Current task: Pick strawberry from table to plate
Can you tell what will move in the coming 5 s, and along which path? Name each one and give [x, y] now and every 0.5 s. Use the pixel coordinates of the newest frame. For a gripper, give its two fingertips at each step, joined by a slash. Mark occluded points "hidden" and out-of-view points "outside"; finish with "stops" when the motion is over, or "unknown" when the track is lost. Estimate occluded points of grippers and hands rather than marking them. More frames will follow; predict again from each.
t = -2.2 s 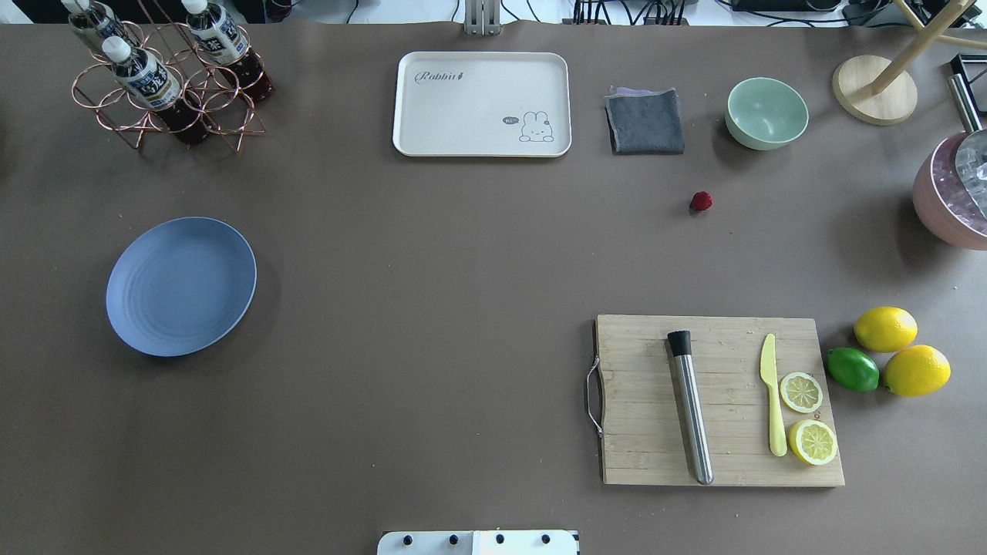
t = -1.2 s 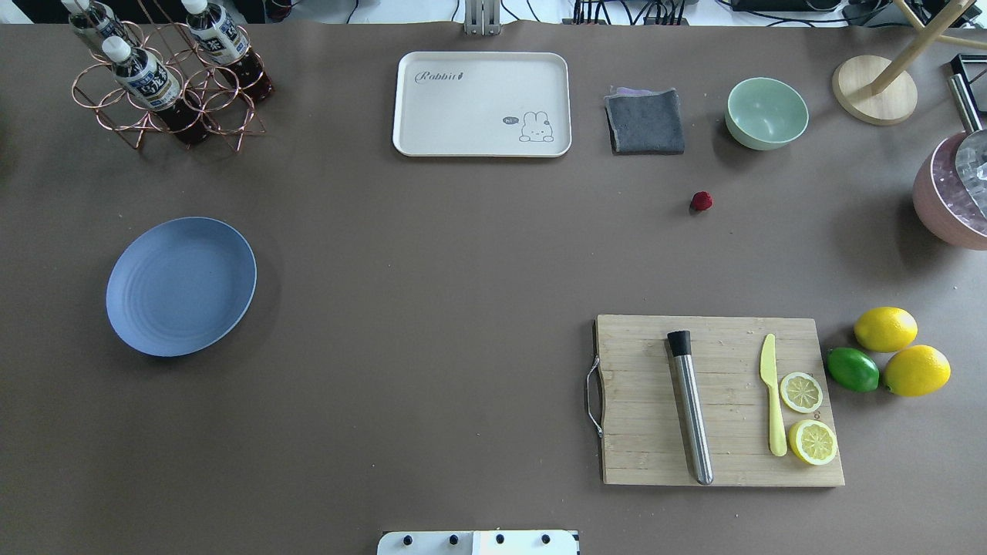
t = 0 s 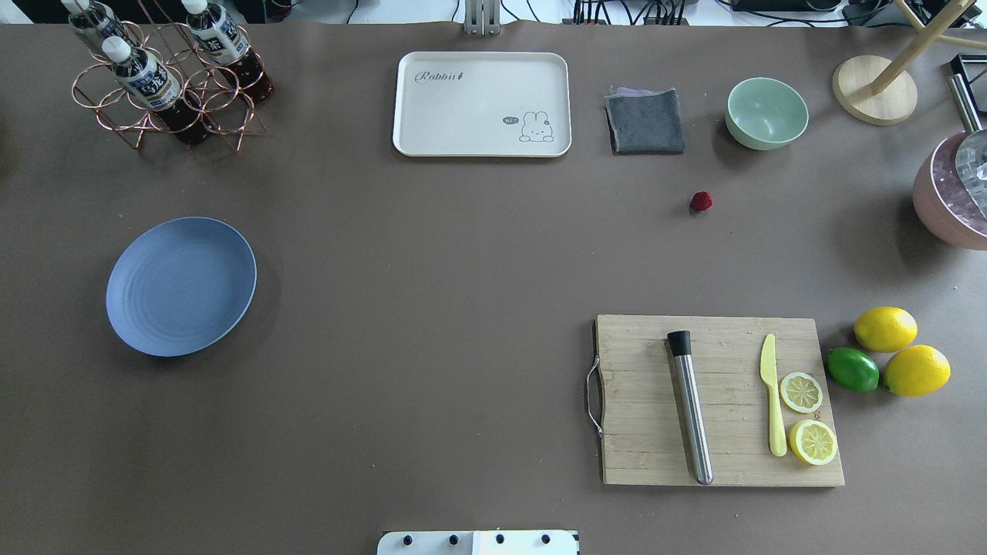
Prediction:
blue plate: [182, 287] [182, 287] [182, 287] [182, 287] [182, 287] [182, 287] [182, 287] [182, 287] [189, 287] [200, 282] [211, 267]
robot's left gripper: outside outside outside outside outside outside outside/[40, 259] [95, 268]/[136, 264] [125, 279]/[154, 277] [137, 280]/[139, 279] [139, 268]/[141, 268]
robot's right gripper: outside outside outside outside outside outside [985, 236]/outside [962, 238]/outside stops

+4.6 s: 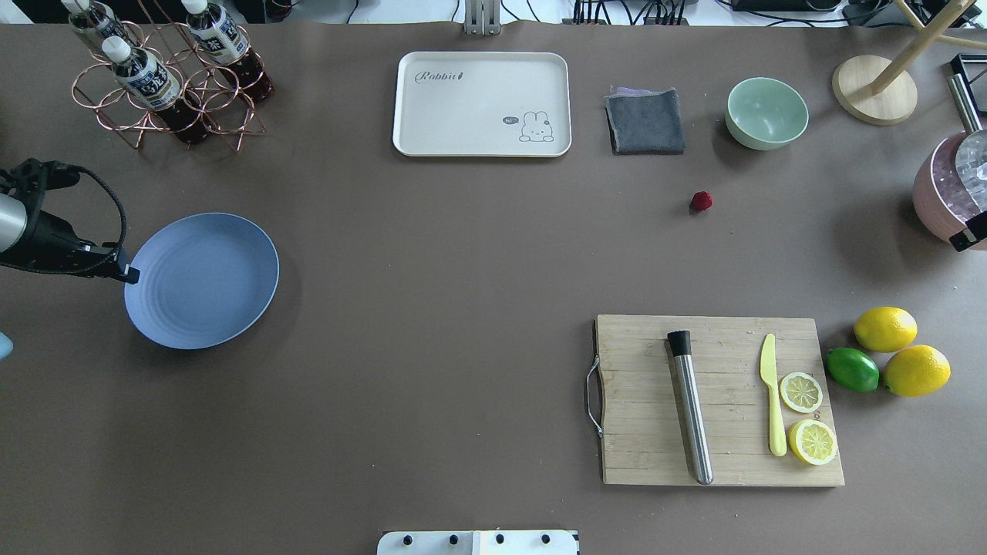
blue plate: [202, 281] [212, 265] [298, 255] [389, 247] [454, 288] [477, 310] [483, 317] stops
red strawberry: [700, 202] [700, 202] [700, 202] [700, 202] [700, 202] [700, 202] [678, 201] [642, 200] [605, 199] [538, 280] [489, 338]
robot's left gripper: [136, 279]/[138, 278] [142, 266]/[144, 266] [207, 253]/[208, 253] [320, 267]/[321, 267] [385, 307]/[387, 307] [409, 330]/[410, 329] [412, 336]/[414, 336] [402, 337]/[422, 330] [365, 317]/[410, 299] [281, 262]/[327, 249] [232, 235]/[278, 224]
robot's right gripper: [960, 240]/outside [952, 235]/outside [834, 212]/[887, 203] [718, 203]/[769, 195] [681, 203]/[726, 197] [677, 195]/[719, 189] [677, 200]/[710, 195] [680, 192]/[697, 190] [600, 191]/[618, 191] [502, 286]/[523, 288] [474, 337]/[494, 338]

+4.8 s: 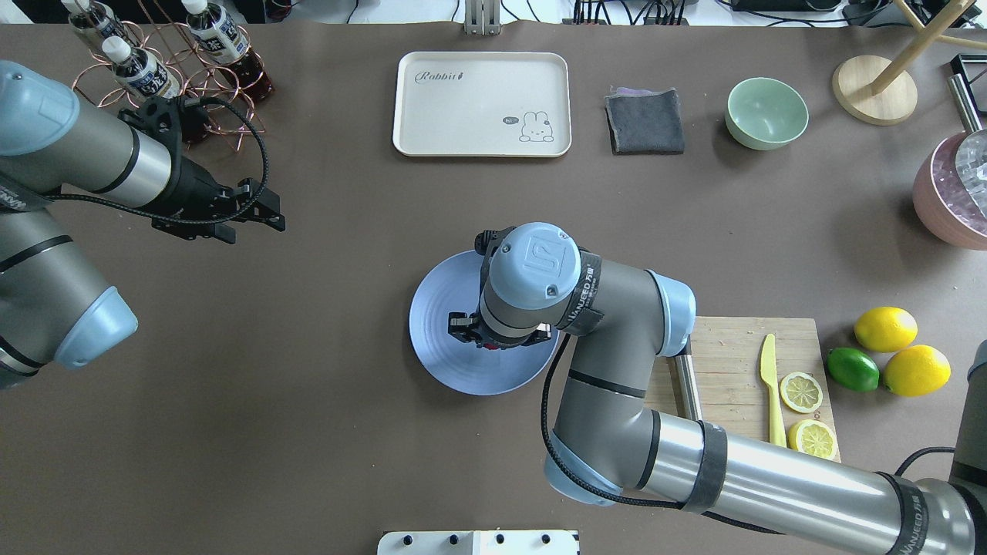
robot's left gripper: [238, 238]/[284, 226] [227, 236]/[273, 224] [189, 217]/[235, 204] outside/[28, 167] outside outside outside outside outside outside outside
robot's right gripper: [478, 335]/[499, 336] [465, 324]/[489, 326] [477, 273]/[541, 278] [687, 167]/[752, 164] [963, 146]/outside outside outside outside outside outside outside

